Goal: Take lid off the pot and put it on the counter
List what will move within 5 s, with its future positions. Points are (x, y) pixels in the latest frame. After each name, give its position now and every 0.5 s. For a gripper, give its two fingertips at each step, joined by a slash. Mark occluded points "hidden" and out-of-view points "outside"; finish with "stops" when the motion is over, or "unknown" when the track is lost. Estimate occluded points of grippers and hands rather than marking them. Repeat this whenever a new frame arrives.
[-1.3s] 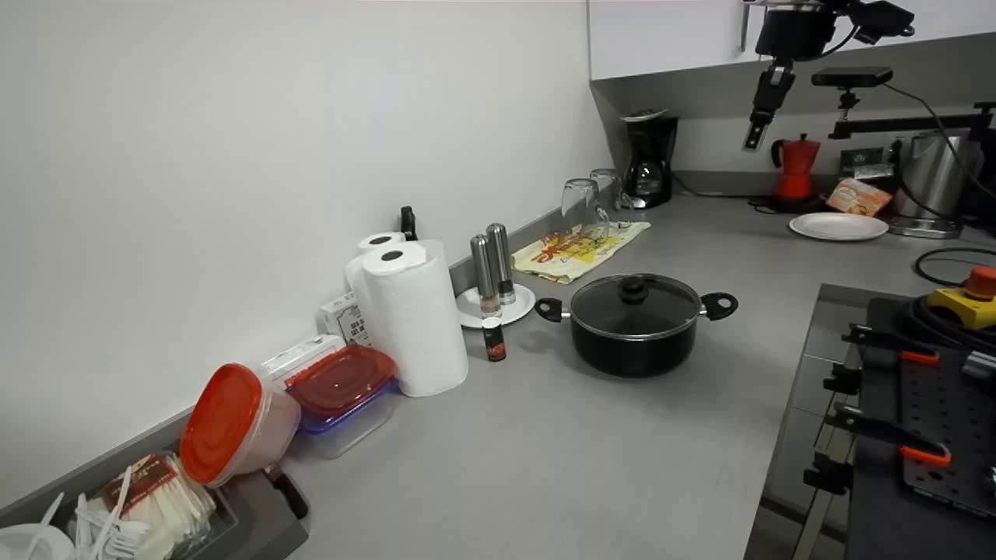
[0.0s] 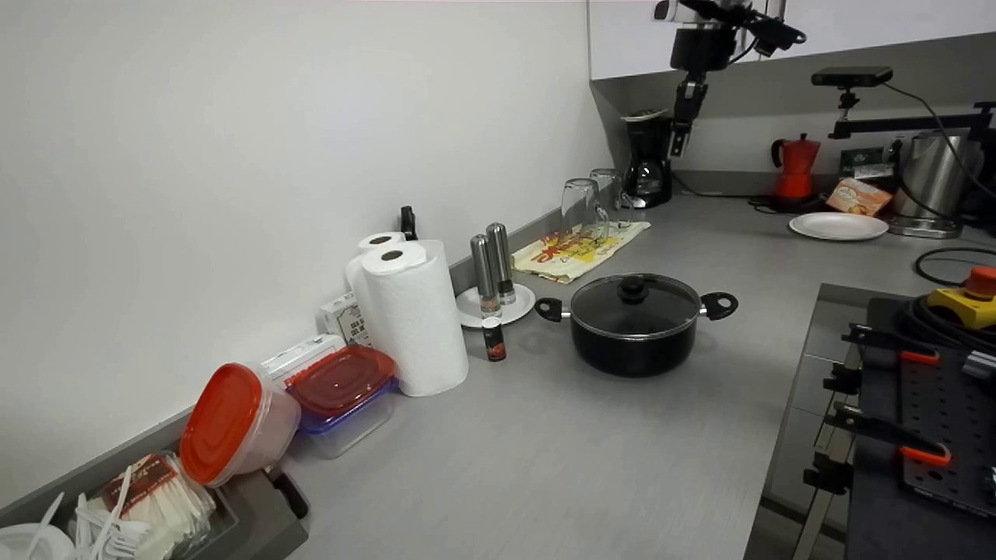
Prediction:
glass pot lid with black knob: (635, 305) (635, 305) (635, 305) (635, 305) (635, 305) (635, 305) (635, 305) (635, 306) (628, 295) (596, 297) (549, 312)
gripper: (679, 145)/(674, 160) (666, 207)/(664, 220) (660, 231)/(654, 245) (639, 249)/(630, 265) (634, 267)/(623, 283) (637, 273)/(626, 289) (637, 278)/(626, 293) (635, 284)/(629, 293) (632, 281)/(626, 289) (600, 246)/(597, 256) (547, 266)/(550, 283)

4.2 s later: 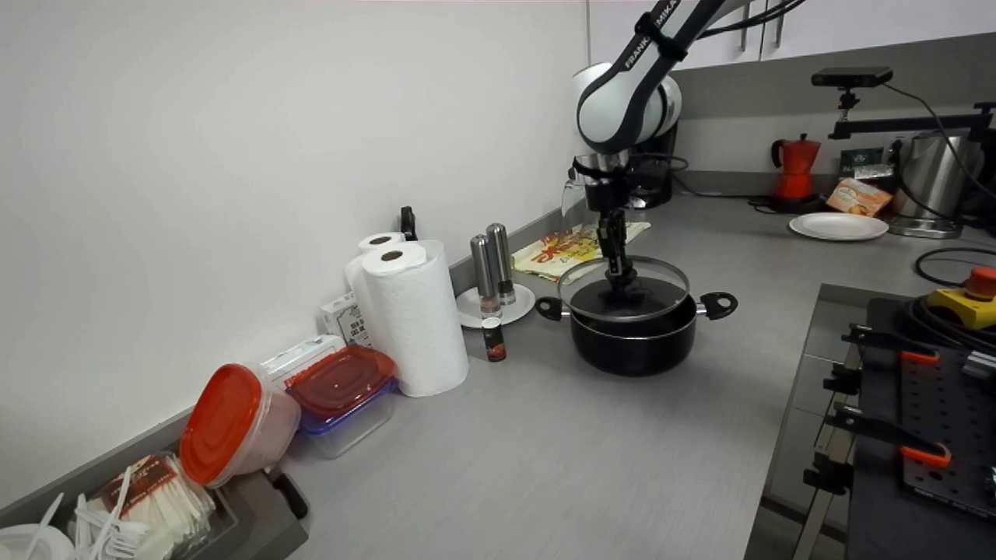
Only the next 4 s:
glass pot lid with black knob: (624, 288) (577, 303) (531, 324) (492, 385) (535, 436) (538, 468) stops
gripper: (622, 267)/(618, 276) (579, 245)/(578, 257) (522, 288)/(526, 308) (484, 347)/(487, 370) (527, 404)/(529, 426) (532, 435)/(533, 457) (529, 441)/(529, 463) (530, 437)/(531, 459) (532, 426)/(532, 462)

